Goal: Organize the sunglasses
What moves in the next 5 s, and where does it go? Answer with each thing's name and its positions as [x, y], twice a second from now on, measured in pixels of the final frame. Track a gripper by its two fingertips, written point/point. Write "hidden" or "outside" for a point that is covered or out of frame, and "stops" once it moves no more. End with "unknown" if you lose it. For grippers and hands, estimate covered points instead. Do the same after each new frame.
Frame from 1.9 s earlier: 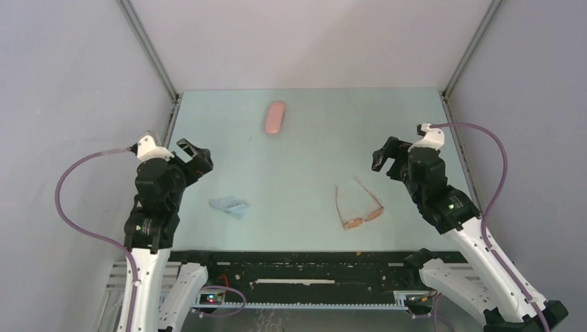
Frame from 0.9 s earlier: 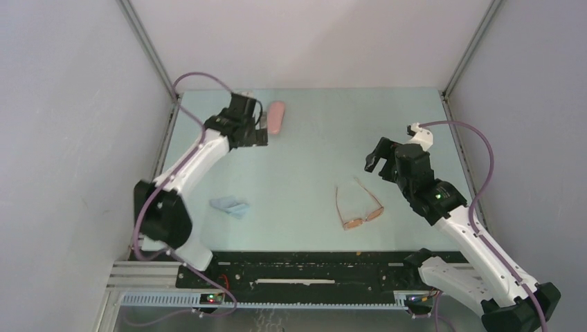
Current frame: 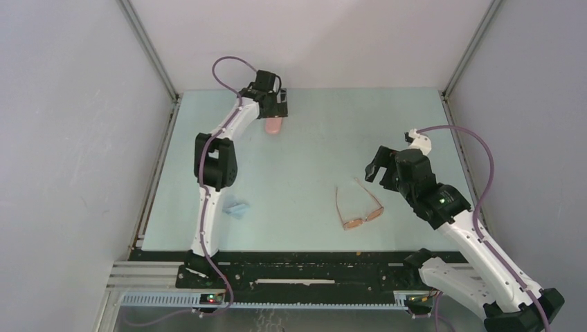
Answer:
pink glasses case: [275, 117] [275, 117] [276, 119] [274, 149] [298, 189] [307, 194] [307, 194] [307, 194] [307, 194] [307, 194] [309, 170]
robot's left gripper: [261, 117]/[283, 115] [263, 124]/[284, 120] [270, 128]/[284, 126] [269, 160]/[284, 159] [293, 195]/[311, 196] [287, 177]/[313, 175] [230, 186]/[252, 174] [228, 187]/[250, 176] [233, 187]/[254, 176] [236, 189]/[257, 178] [255, 179]/[272, 171]
robot's right gripper: [367, 169]/[393, 175] [364, 170]/[390, 177] [365, 174]/[390, 181] [365, 176]/[390, 183] [361, 182]/[384, 190] [352, 189]/[378, 194] [303, 201]/[326, 193] [298, 201]/[319, 191] [301, 199]/[319, 192] [302, 199]/[316, 194] [302, 179]/[314, 179]

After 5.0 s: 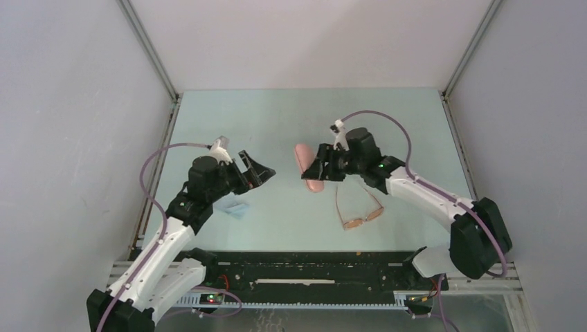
pink glasses case: [309, 168] [302, 175] [295, 175] [293, 174] [291, 172] [288, 170] stops
robot's left gripper: [257, 179]/[273, 171] [282, 172]/[290, 166] [286, 170]/[291, 164] [287, 168]/[290, 164] [284, 166]/[287, 162] [278, 166]/[280, 165] stops
robot's right gripper: [302, 178]/[314, 178] [300, 182]/[304, 186] [294, 182]/[297, 187] [291, 181]/[294, 187] [293, 175]/[292, 184] [293, 172]/[289, 184] [293, 167]/[289, 180] [293, 166]/[289, 180] stops

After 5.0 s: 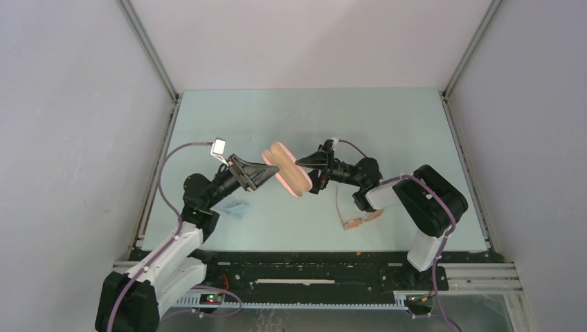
pink glasses case: [287, 169] [286, 169] [288, 166] [286, 180] [290, 166] [300, 156] [297, 161] [303, 156] [314, 146] [316, 145] [318, 144]
robot's left gripper: [275, 166]/[278, 168] [273, 169]/[276, 172] [276, 173]/[278, 176] [277, 175]/[277, 175] [279, 168]/[279, 168] [292, 160]/[292, 160] [287, 168]/[287, 168] [292, 165]/[292, 165] [309, 155]/[314, 149] [300, 159]/[311, 149] [241, 178]/[251, 169]
robot's right gripper: [295, 163]/[290, 180] [295, 161]/[290, 178] [297, 153]/[290, 172] [308, 157]/[307, 170] [327, 172]/[342, 180] [345, 180]/[364, 187] [348, 179]/[367, 187] stops

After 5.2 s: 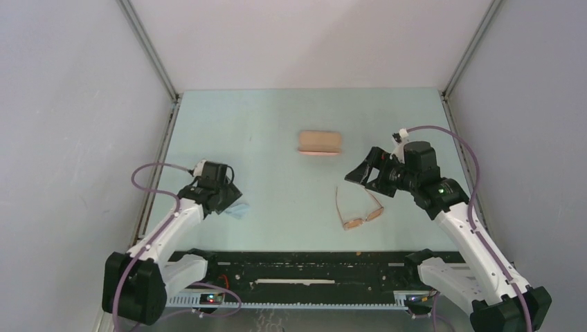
light blue cleaning cloth: [232, 207] [246, 206] [264, 206] [281, 208] [281, 208] [281, 208] [281, 209] stops
robot's left gripper: [227, 204]/[238, 195] [229, 205]/[229, 205] [272, 203]/[285, 199] [254, 189]/[262, 186] [254, 207]/[261, 203] [257, 208]/[264, 205] [261, 209]/[268, 206] [271, 202]/[271, 202] [268, 204]/[268, 204] [269, 204]/[269, 204] [274, 204]/[274, 204]
robot's right gripper: [347, 177]/[365, 185] [346, 179]/[364, 186] [342, 182]/[361, 188] [317, 207]/[335, 206] [290, 204]/[301, 203] [284, 198]/[291, 197] [288, 198]/[288, 198] [294, 199]/[294, 199] [289, 198]/[294, 198] [280, 204]/[287, 203] [290, 201]/[290, 201]

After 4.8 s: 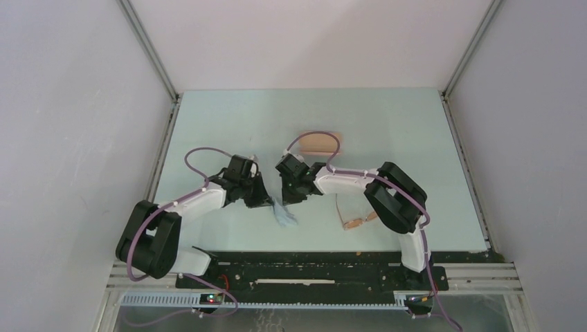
light blue cleaning cloth: [283, 212] [287, 205] [282, 194] [281, 194] [281, 194] [280, 195] [280, 197] [278, 196] [277, 193] [276, 171] [281, 170]
robot's left gripper: [273, 203]/[273, 203] [273, 203]/[273, 203] [253, 179]/[268, 171] [249, 189]/[263, 184] [256, 209]/[266, 204] [265, 202]/[268, 201] [257, 210]/[268, 204] [259, 215]/[266, 212] [267, 211]/[267, 211] [269, 168]/[269, 168] [266, 182]/[266, 182]
robot's right gripper: [285, 202]/[285, 202] [295, 190]/[295, 190] [298, 171]/[311, 172] [299, 196]/[312, 196] [297, 207]/[306, 208] [298, 207]/[299, 207] [298, 208]/[298, 208] [297, 208]/[302, 209] [298, 209]/[298, 209] [287, 166]/[287, 166] [299, 180]/[299, 180]

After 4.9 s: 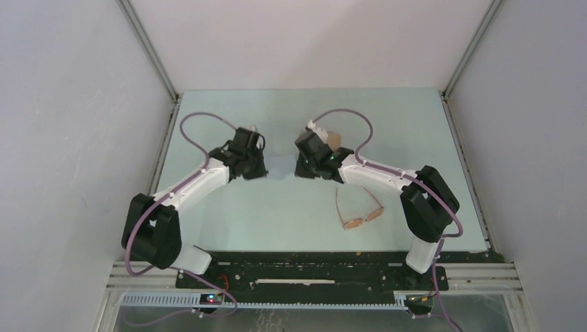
light blue cleaning cloth: [281, 166] [285, 203] [281, 203] [277, 204] [277, 201] [278, 202] [285, 207] stops
robot's left gripper: [266, 175]/[266, 175] [273, 217]/[273, 217] [268, 217]/[268, 217] [269, 207]/[269, 207] [269, 206]/[269, 206] [270, 205]/[270, 205] [272, 215]/[272, 215] [263, 224]/[274, 219] [253, 211]/[262, 207] [259, 198]/[265, 196] [261, 196]/[263, 196]
robot's right gripper: [296, 172]/[296, 172] [304, 214]/[304, 214] [300, 212]/[302, 212] [293, 207]/[296, 207] [289, 203]/[293, 203] [294, 203]/[294, 203] [304, 218]/[304, 218] [308, 221]/[312, 221] [300, 205]/[303, 205] [295, 187]/[302, 187] [295, 187]/[299, 186]

